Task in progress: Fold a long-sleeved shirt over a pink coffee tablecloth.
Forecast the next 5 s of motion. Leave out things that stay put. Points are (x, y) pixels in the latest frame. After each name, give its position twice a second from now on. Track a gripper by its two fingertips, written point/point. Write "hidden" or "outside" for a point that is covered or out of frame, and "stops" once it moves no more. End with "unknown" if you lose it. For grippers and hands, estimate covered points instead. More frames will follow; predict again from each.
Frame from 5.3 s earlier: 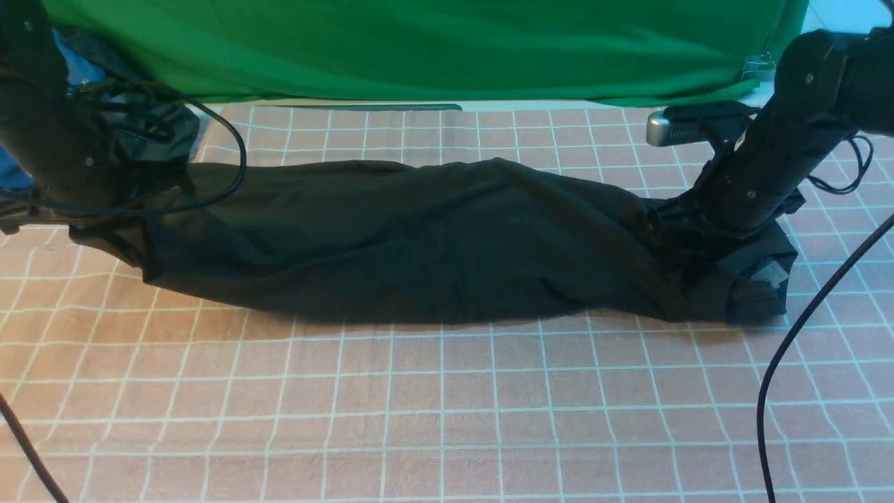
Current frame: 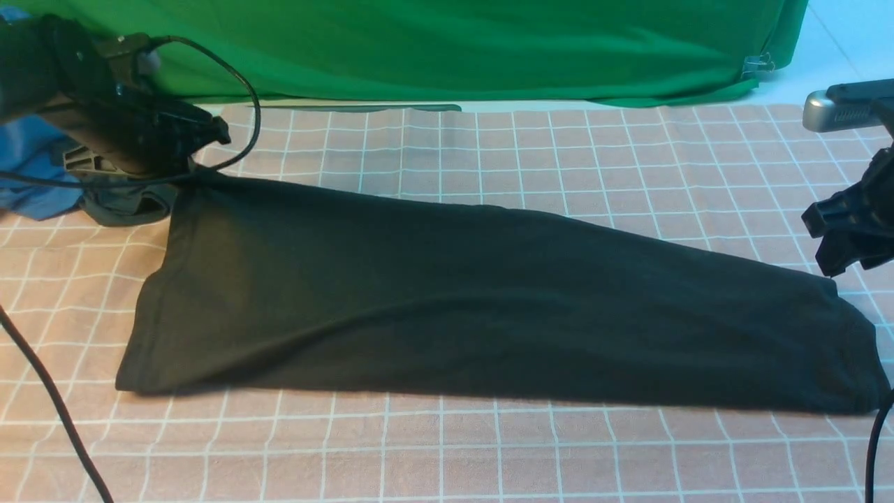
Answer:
dark long-sleeved shirt: (472, 303) (472, 303) (472, 303) (472, 303) (472, 303) (472, 303) (472, 303) (576, 303) (581, 284) (505, 292) (458, 298)
robot's left gripper: (184, 175)/(189, 174) (185, 148)/(191, 147) (194, 108)/(214, 99) (407, 301)/(408, 301) (358, 323)/(359, 323) (320, 267)/(322, 267) (292, 321)/(293, 321) (267, 289)/(269, 289) (254, 263)/(256, 263) (256, 256)/(258, 256) (256, 256)/(258, 256)
robot's right gripper: (823, 261)/(863, 256) (823, 260)/(862, 255) (824, 268)/(867, 265) (810, 303)/(871, 302) (822, 293)/outside (795, 336)/(869, 337) (819, 342)/(829, 341) outside (851, 113)/(864, 113) (497, 112)/(509, 113) (372, 213)/(383, 214)

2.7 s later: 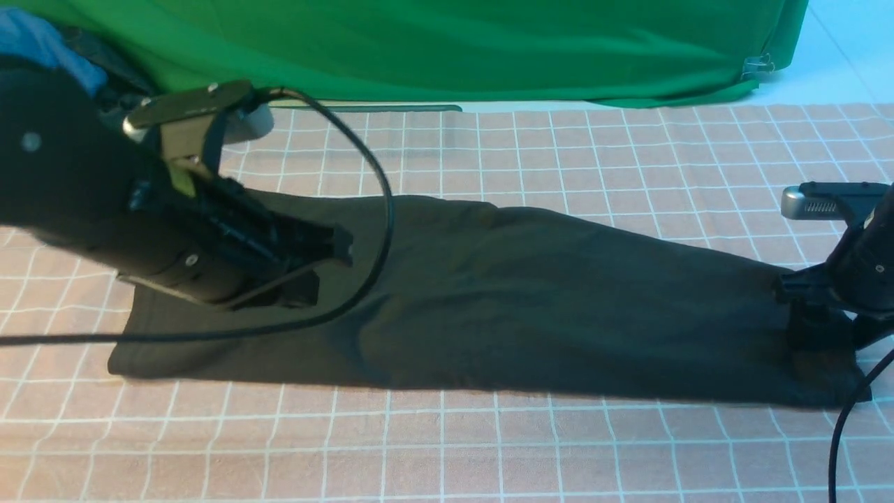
dark long-sleeved shirt: (472, 303) (513, 303) (578, 295) (551, 287) (475, 296) (454, 299) (447, 300) stops
robot's left gripper: (303, 288)/(304, 288) (286, 317)/(288, 317) (256, 276)/(257, 276) (256, 257)/(258, 257) (256, 256)/(258, 256) (256, 256)/(258, 256) (262, 250)/(264, 250) (262, 253)/(264, 253) (361, 270)/(362, 269) (376, 316)/(378, 316) (350, 310)/(351, 310)
robot's right gripper: (793, 342)/(852, 344) (849, 344)/(860, 345) outside (698, 83)/(710, 83) (424, 156)/(436, 157) (346, 217)/(357, 218) (322, 231)/(335, 233) (309, 226)/(360, 220) (625, 157)/(629, 156) (613, 277)/(616, 276) (590, 297)/(594, 296)

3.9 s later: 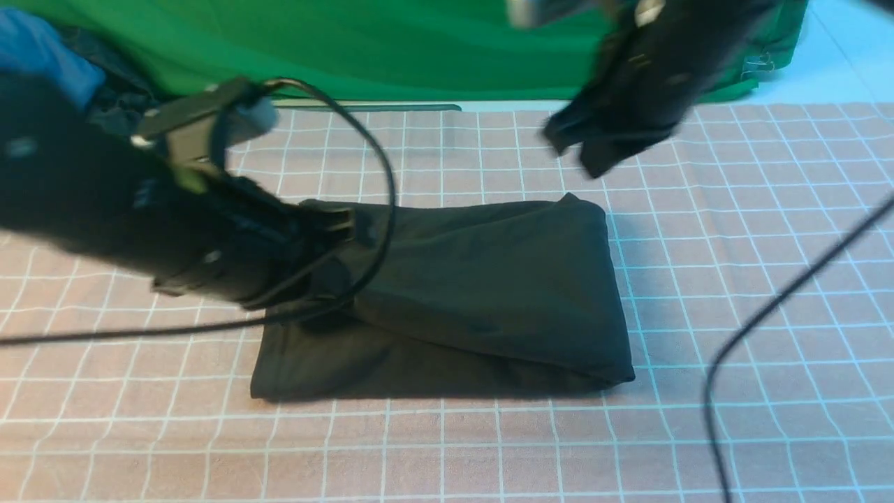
robot's left gripper: (337, 282)/(338, 282) (389, 292)/(391, 292) (345, 339)/(347, 339) (349, 315)/(350, 314) (310, 298)/(311, 298) (309, 369)/(310, 369) (258, 256)/(260, 255) (78, 292)/(80, 292) (27, 394)/(29, 394) stops
robot's right gripper: (583, 158)/(587, 156) (628, 250)/(632, 249) (595, 311)/(599, 310) (572, 313)/(575, 313) (576, 312)/(580, 311) (589, 368)/(593, 367) (675, 219)/(679, 217) outside outside outside outside

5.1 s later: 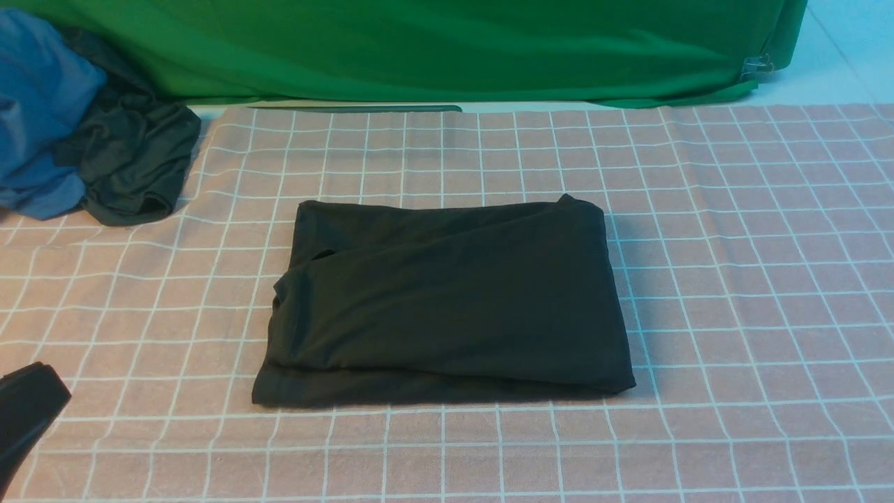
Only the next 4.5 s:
robot's left gripper: (22, 386)/(24, 386) (15, 391)/(17, 391) (30, 433)/(32, 432) stops

